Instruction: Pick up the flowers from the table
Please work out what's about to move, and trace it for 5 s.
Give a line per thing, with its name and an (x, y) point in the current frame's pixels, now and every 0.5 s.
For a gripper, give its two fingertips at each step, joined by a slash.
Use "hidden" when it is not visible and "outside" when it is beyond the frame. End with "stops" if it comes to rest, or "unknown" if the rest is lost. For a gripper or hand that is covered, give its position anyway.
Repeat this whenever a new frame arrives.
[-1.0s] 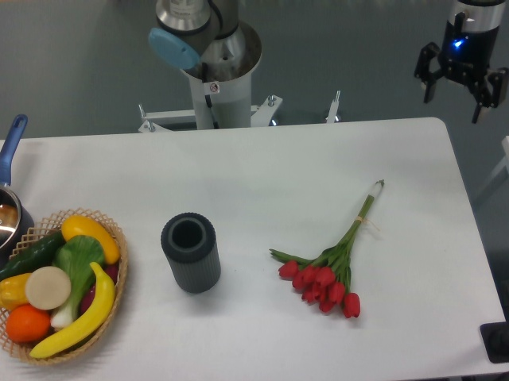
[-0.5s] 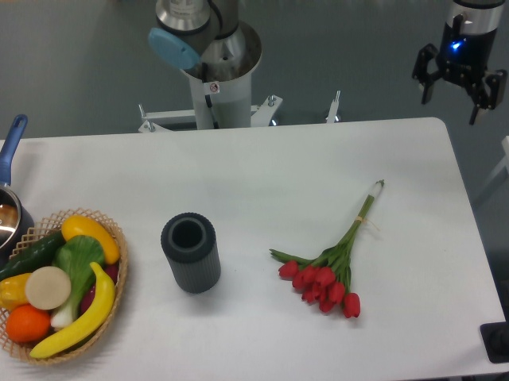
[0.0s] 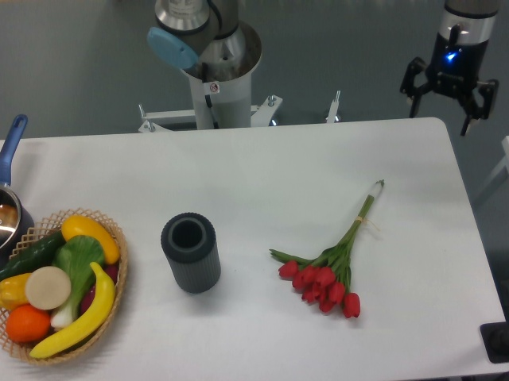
gripper: (464, 132)/(416, 116) (450, 149)/(401, 137) (418, 183)/(373, 167) (402, 203)/(360, 185) (385, 226)/(346, 205) (371, 239)/(335, 217) (367, 248)/(331, 225) (363, 252)/(328, 229) (361, 249)/(334, 232) (356, 247)/(336, 235) (351, 244)/(339, 237)

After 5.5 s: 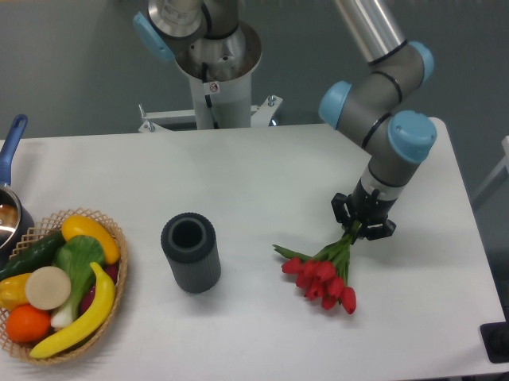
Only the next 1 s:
bunch of red tulips: (333, 260) (352, 254) (389, 237)
gripper: (353, 242)/(343, 236) (370, 237)/(359, 231) (401, 225)/(387, 220)

